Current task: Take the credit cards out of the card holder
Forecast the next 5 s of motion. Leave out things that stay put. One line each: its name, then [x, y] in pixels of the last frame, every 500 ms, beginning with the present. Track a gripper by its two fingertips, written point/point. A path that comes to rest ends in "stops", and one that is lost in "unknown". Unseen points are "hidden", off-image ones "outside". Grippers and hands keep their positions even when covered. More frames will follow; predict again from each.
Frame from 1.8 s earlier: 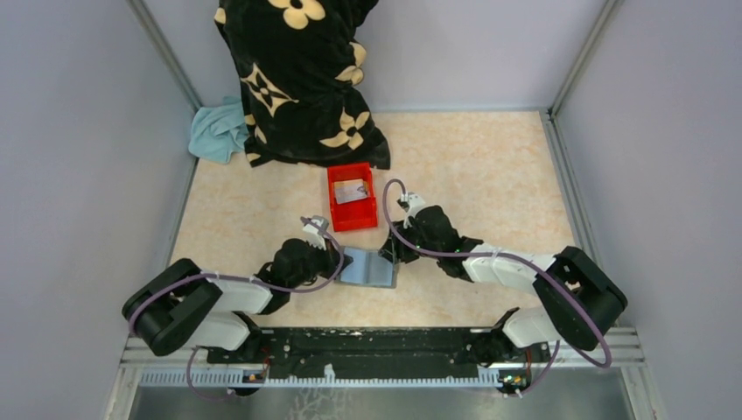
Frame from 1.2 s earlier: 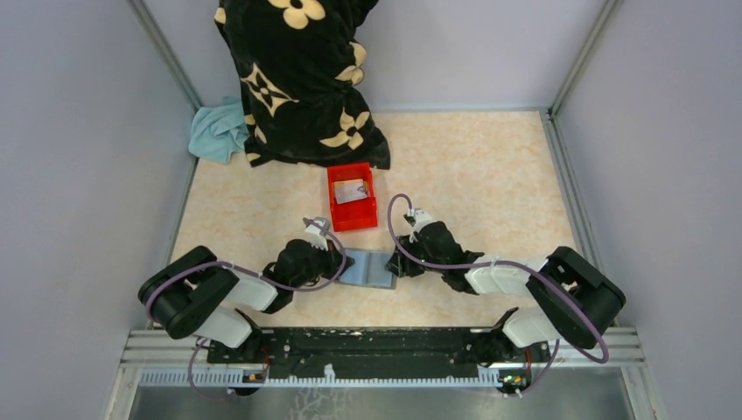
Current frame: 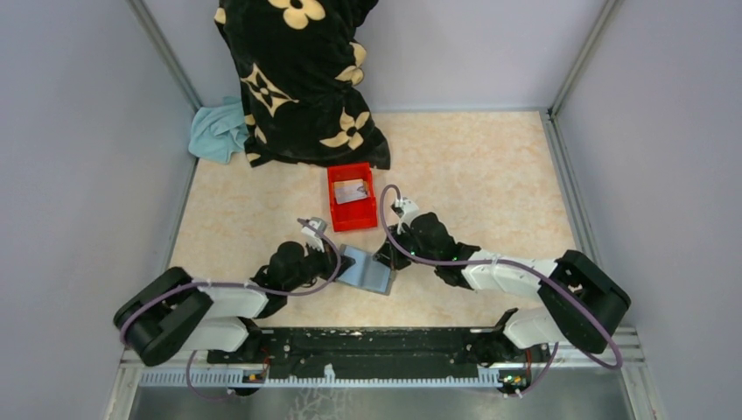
blue-grey card holder: [365, 270] [365, 270] [365, 273] [364, 275] [360, 276] [359, 276] [359, 276] [358, 276] [354, 277] [348, 277] [343, 278]
robot's left gripper: [354, 260]/[354, 260] [344, 262]/[344, 262] [349, 261]/[349, 261] [348, 267]/[348, 267] [344, 276]/[344, 276] stops
robot's right gripper: [373, 256]/[373, 256] [370, 261]/[381, 257] [383, 273]/[390, 270] [389, 281]/[395, 279] [387, 276]/[387, 276] [377, 272]/[386, 269] [375, 276]/[384, 273] [375, 275]/[384, 271] [369, 278]/[377, 275] [361, 277]/[367, 275] [350, 273]/[356, 270]

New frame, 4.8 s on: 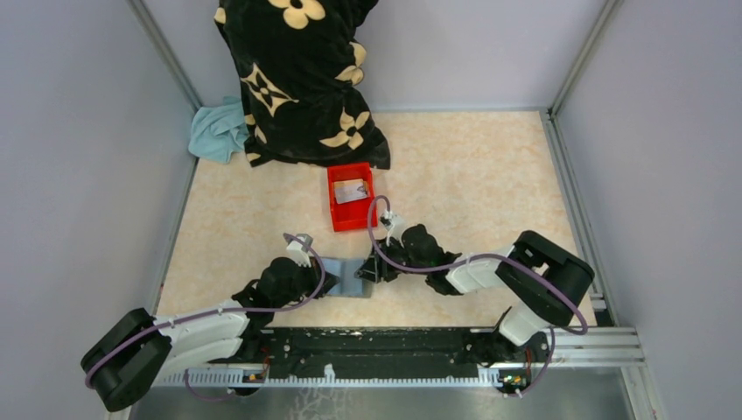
robot's left gripper: [339, 278]/[339, 278] [339, 278]/[339, 278] [339, 278]/[339, 278] [339, 278]/[339, 278] [339, 279]/[339, 279] [343, 279]/[343, 279] [343, 278]/[343, 278] [343, 277]/[343, 277] [341, 272]/[341, 272] [328, 267]/[328, 267] [339, 274]/[339, 274]
robot's right gripper: [355, 274]/[361, 271] [344, 273]/[349, 270] [349, 273]/[349, 273] [365, 267]/[365, 267] [365, 268]/[369, 266] [361, 270]/[365, 268] [353, 275]/[356, 273] [351, 274]/[354, 273] [370, 269]/[373, 267] [368, 267]/[370, 266] [353, 280]/[355, 279]

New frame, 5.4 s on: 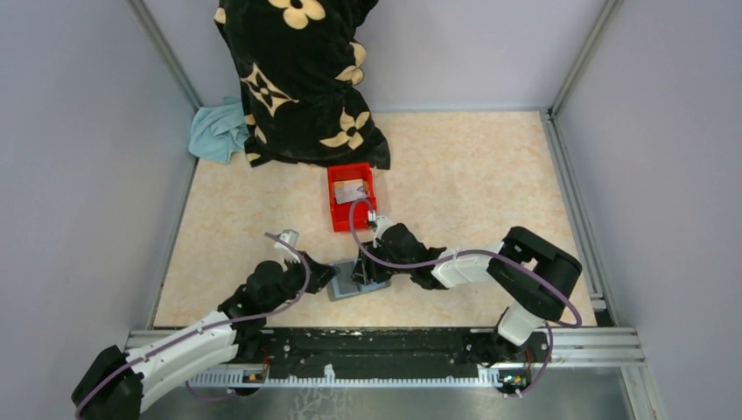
robot's right gripper: [349, 277]/[359, 274] [349, 277]/[359, 274] [350, 280]/[357, 278] [354, 280]/[354, 280] [351, 301]/[351, 301] [364, 306]/[364, 306] [368, 298]/[368, 298] [360, 277]/[360, 277] stops

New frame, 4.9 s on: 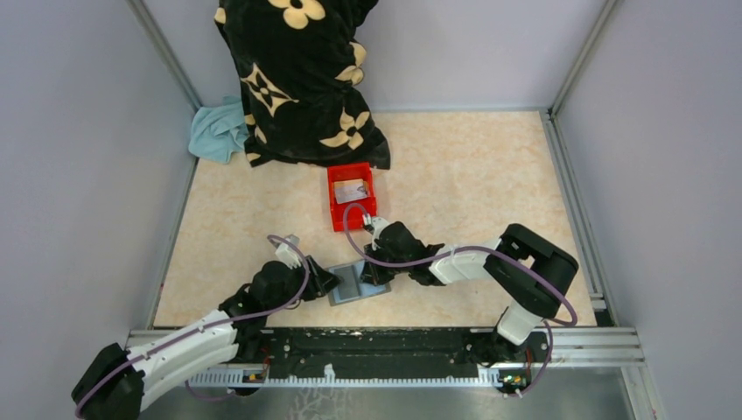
robot's left gripper: [332, 281]/[342, 278] [338, 280]/[347, 277] [341, 274]/[349, 272] [345, 274]/[353, 272] [346, 281]/[354, 279] [352, 278]/[359, 276] [356, 272]/[364, 271] [364, 270]/[371, 269] [364, 277]/[372, 276] [379, 270]/[386, 269] [370, 269]/[374, 269]
robot's right gripper: [360, 279]/[360, 279] [360, 279]/[360, 279] [359, 279]/[359, 279] [361, 279]/[361, 279] [365, 277]/[365, 277] [366, 276]/[366, 276] [367, 274]/[367, 274] [367, 277]/[367, 277] [375, 268]/[375, 268] [391, 259]/[391, 259] [390, 264]/[390, 264]

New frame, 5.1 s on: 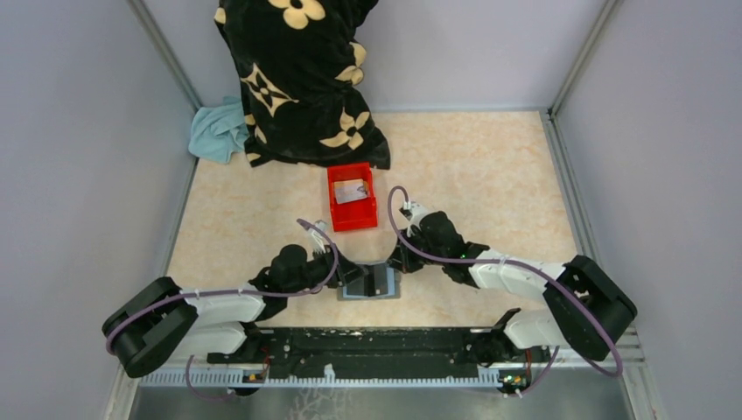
robot's left gripper: [363, 270]/[368, 270] [359, 279]/[364, 279] [361, 280]/[365, 280] [362, 275]/[362, 275] [350, 283]/[350, 283] [353, 280]/[353, 280] [356, 279]/[356, 279] [357, 281]/[357, 281] [355, 279]/[357, 279] [360, 273]/[368, 274] [367, 278]/[374, 278]
robot's right gripper: [386, 263]/[386, 263] [389, 275]/[389, 275] [388, 274]/[388, 274] [370, 275]/[370, 275] [367, 275]/[367, 275] [362, 276]/[372, 273] [359, 274]/[368, 271] [355, 283]/[361, 282] [368, 269]/[371, 268] [388, 274]/[388, 274] [388, 274]/[388, 274]

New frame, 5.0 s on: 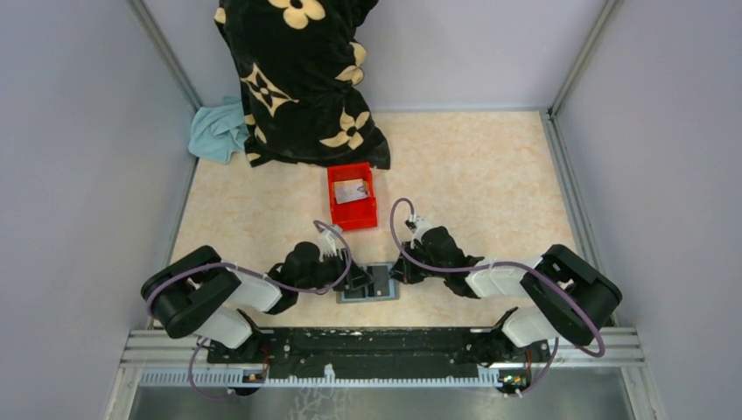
black credit card: [380, 281] [380, 281] [380, 283] [376, 281] [360, 273] [346, 253] [337, 238] [333, 229] [332, 229] [334, 233] [344, 253]
robot's left gripper: [367, 278]/[374, 278] [373, 280]/[378, 280] [374, 285]/[374, 285] [371, 283]/[371, 283] [353, 272]/[353, 272] [338, 258]/[338, 258] [330, 241]/[330, 241] [327, 234]/[327, 234] [328, 234]/[328, 234] [327, 234]/[329, 237] [338, 245]/[340, 248]
robot's right gripper: [388, 274]/[388, 274] [388, 274]/[388, 274] [387, 274]/[387, 274] [387, 272]/[387, 272] [384, 270]/[384, 270] [382, 269]/[384, 269] [369, 252]/[373, 246] [351, 247]/[353, 243] [342, 241]/[342, 238] [339, 239]/[339, 239] [351, 263]/[351, 263]

